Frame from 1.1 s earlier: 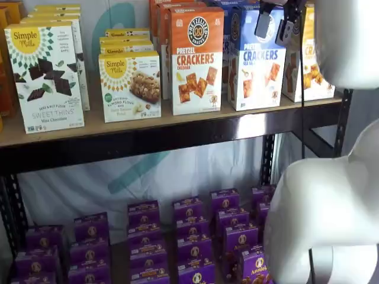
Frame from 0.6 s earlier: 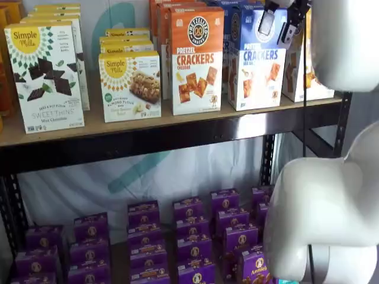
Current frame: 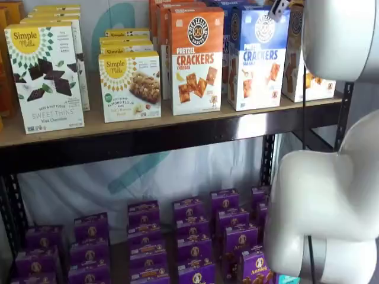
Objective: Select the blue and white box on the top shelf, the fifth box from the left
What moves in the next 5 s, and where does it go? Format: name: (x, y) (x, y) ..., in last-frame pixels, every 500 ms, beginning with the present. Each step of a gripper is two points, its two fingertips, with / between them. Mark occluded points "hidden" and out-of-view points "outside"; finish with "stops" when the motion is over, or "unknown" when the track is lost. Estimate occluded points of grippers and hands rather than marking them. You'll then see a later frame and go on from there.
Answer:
robot gripper: (261, 2)/(274, 20) (257, 1)/(266, 13) (254, 6)/(263, 17) (254, 10)/(263, 20) (255, 12)/(264, 21) (256, 15)/(266, 24) (257, 19)/(268, 28) (258, 24)/(270, 33) (258, 28)/(268, 38) stops

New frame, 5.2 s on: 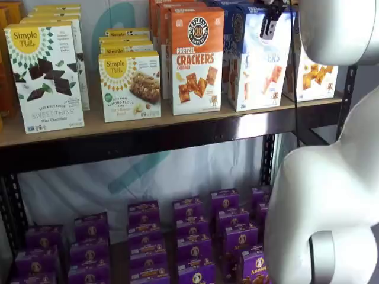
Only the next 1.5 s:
blue and white pretzel crackers box: (261, 58) (264, 59) (268, 60) (271, 60)
robot gripper: (258, 31)/(266, 39) (262, 31)/(271, 39) (267, 32)/(276, 40) (270, 32)/(280, 40)

